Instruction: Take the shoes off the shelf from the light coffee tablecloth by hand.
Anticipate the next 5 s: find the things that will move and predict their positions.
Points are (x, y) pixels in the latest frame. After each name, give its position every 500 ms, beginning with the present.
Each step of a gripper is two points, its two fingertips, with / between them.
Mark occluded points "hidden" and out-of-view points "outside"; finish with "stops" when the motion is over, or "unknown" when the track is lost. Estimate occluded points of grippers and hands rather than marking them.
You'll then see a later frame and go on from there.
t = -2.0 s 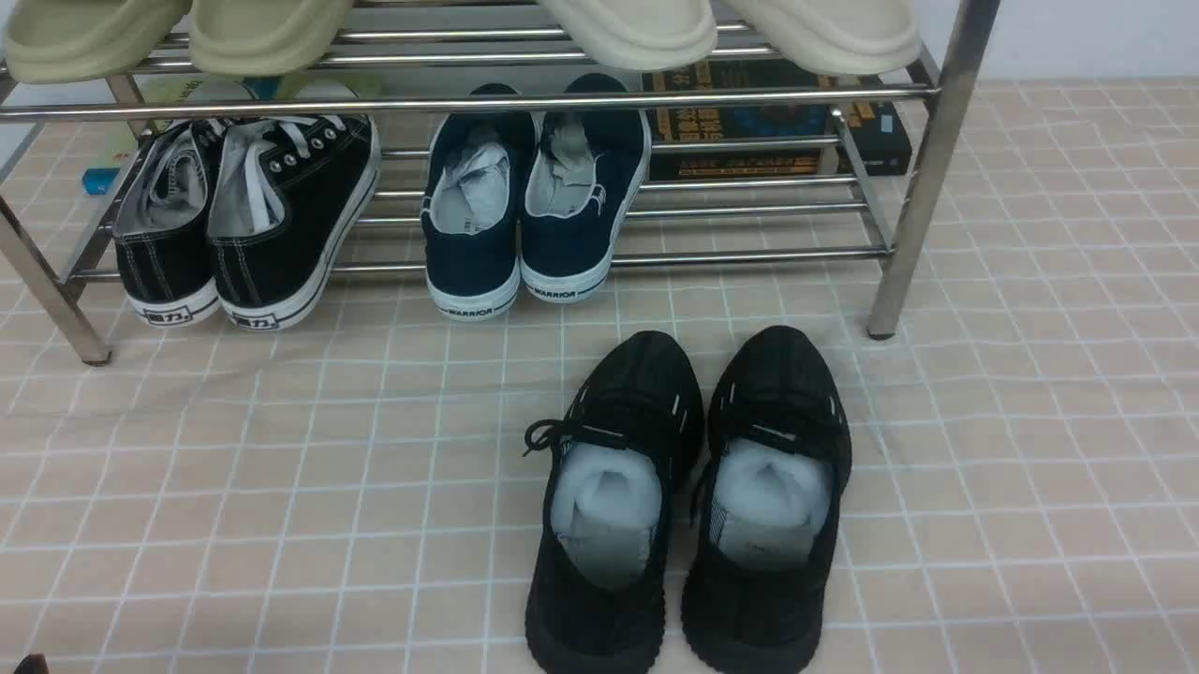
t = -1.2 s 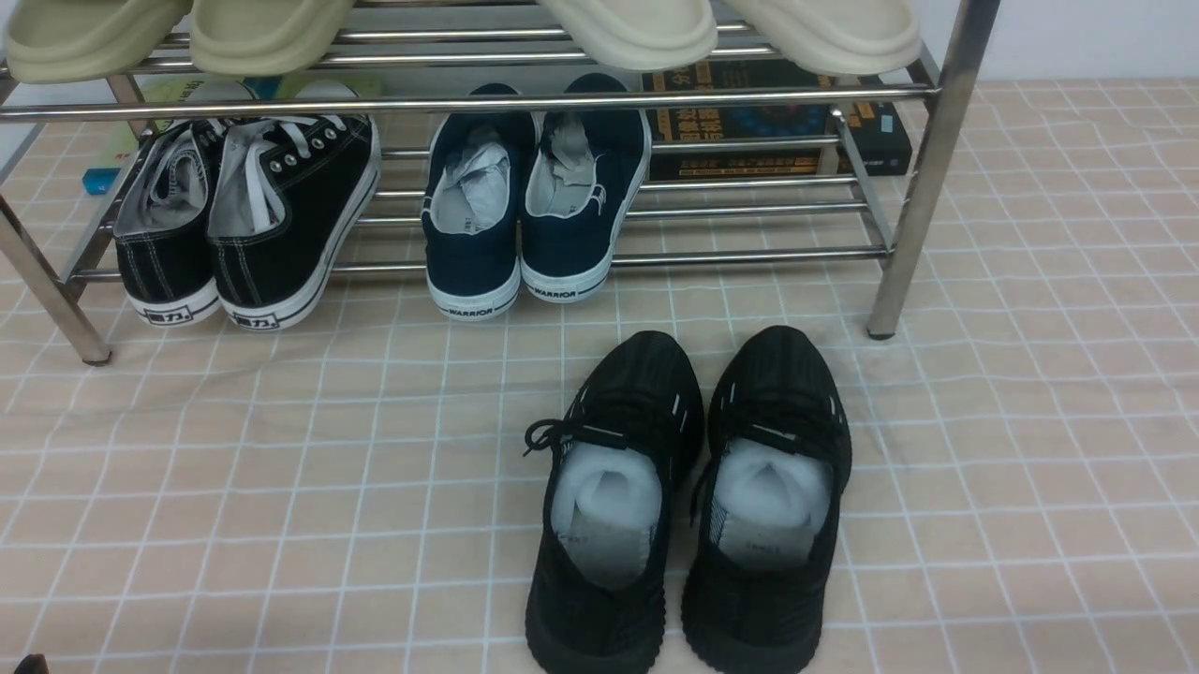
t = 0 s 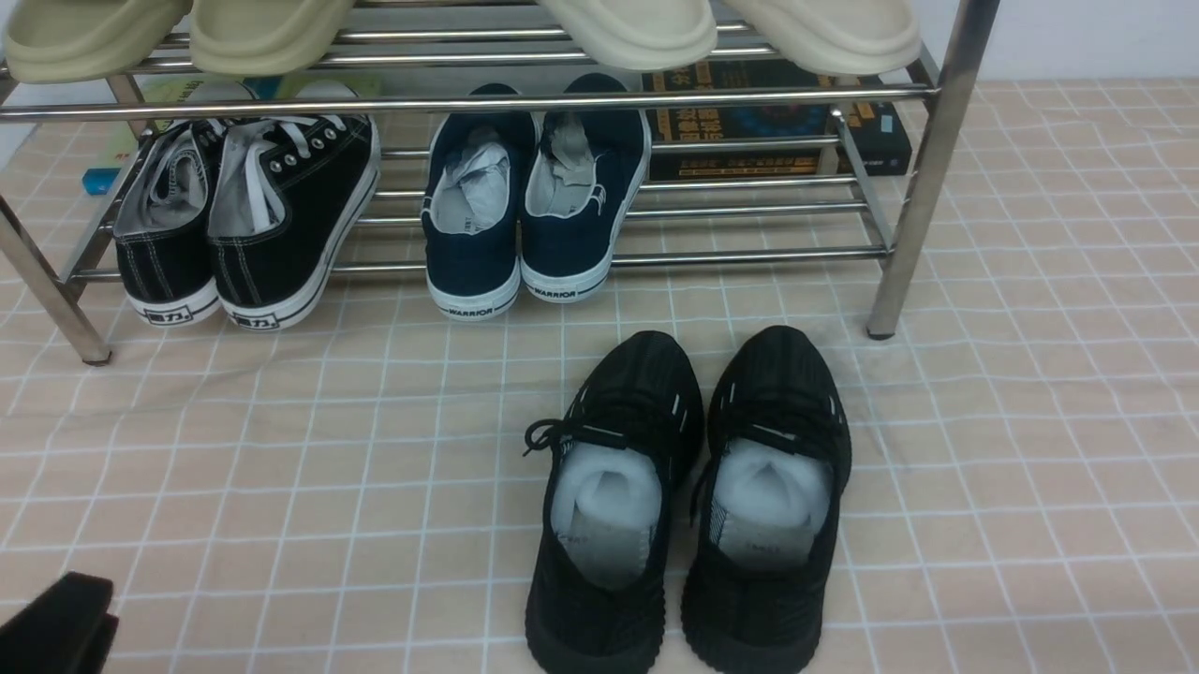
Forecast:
black canvas sneaker with white laces: (182, 212) (182, 212) (182, 212) (182, 212) (182, 212) (182, 212) (182, 212) (170, 202) (119, 231) (83, 285) (106, 438)
robot's left gripper: (98, 629)/(93, 598) (65, 648)/(65, 647) outside outside (38, 256)/(79, 226) (98, 252)/(149, 209) (124, 279)/(170, 235) (148, 282)/(152, 278) (52, 302)/(56, 299) outside outside

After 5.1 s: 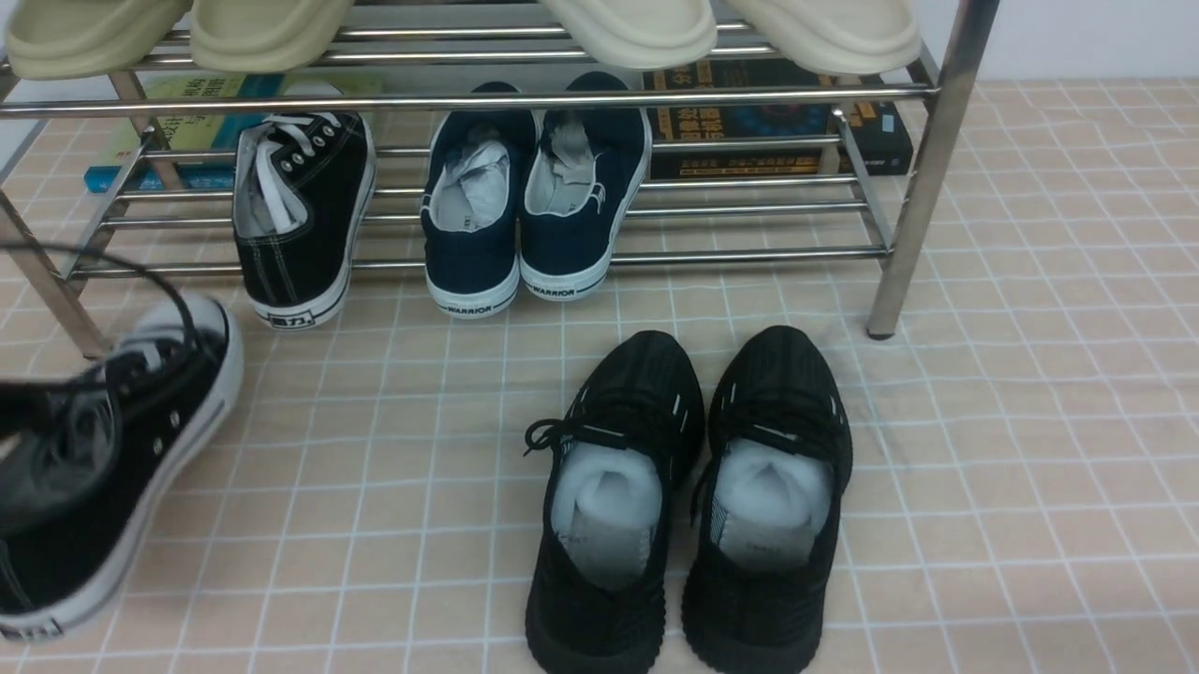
black canvas sneaker with white laces: (111, 468) (135, 492) (140, 501) stops
black canvas sneaker with white laces: (303, 208) (303, 208) (303, 208) (303, 208) (303, 208) (304, 208) (305, 208) (274, 225) (212, 282) (219, 360) (288, 442)
robot's left gripper: outside (54, 587)/(59, 583) (31, 596)/(68, 570) outside/(2, 408) (192, 263)/(194, 262) (196, 228)/(252, 197) (219, 261)/(276, 231) (239, 269)/(241, 268) (112, 243)/(115, 242) (103, 485)/(107, 483) (196, 506)/(200, 504)

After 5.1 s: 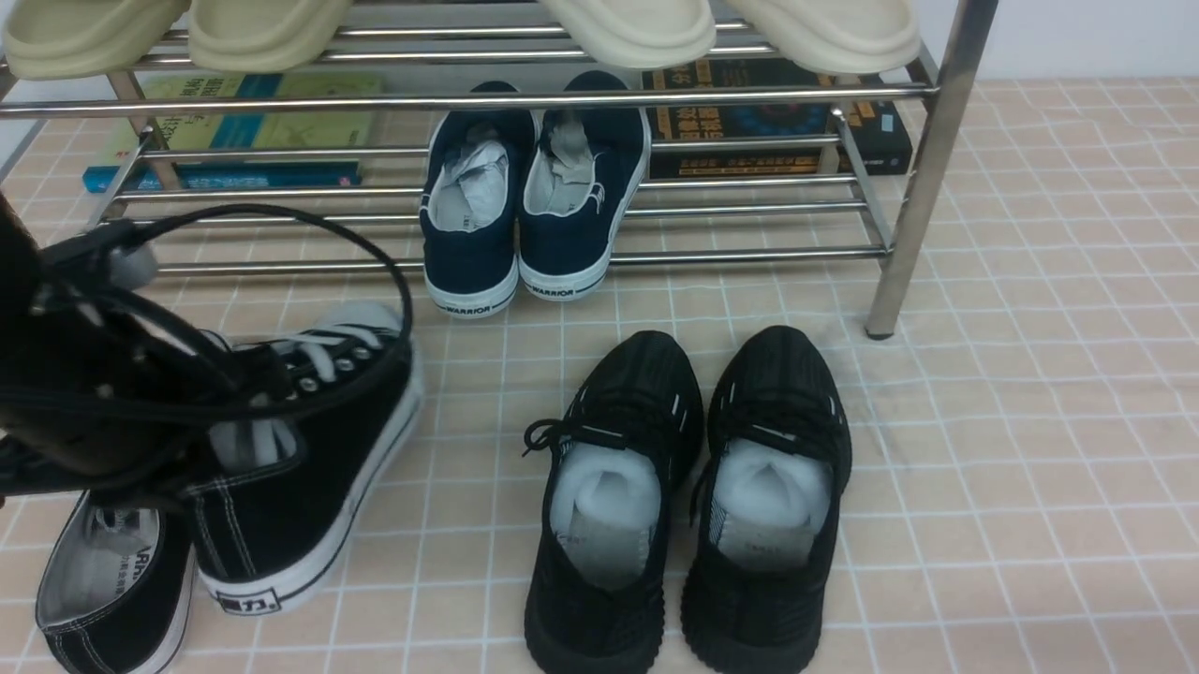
black canvas sneaker with white laces: (302, 459) (275, 479) (274, 492) (279, 496) (283, 505) stops
robot's left gripper: (216, 496)/(220, 494) (197, 529)/(201, 527) (191, 536)/(196, 534) (205, 542)/(227, 532) (238, 470)/(292, 449) (94, 360)/(94, 360) outside (3, 621)/(7, 622) (90, 640)/(96, 641) outside outside

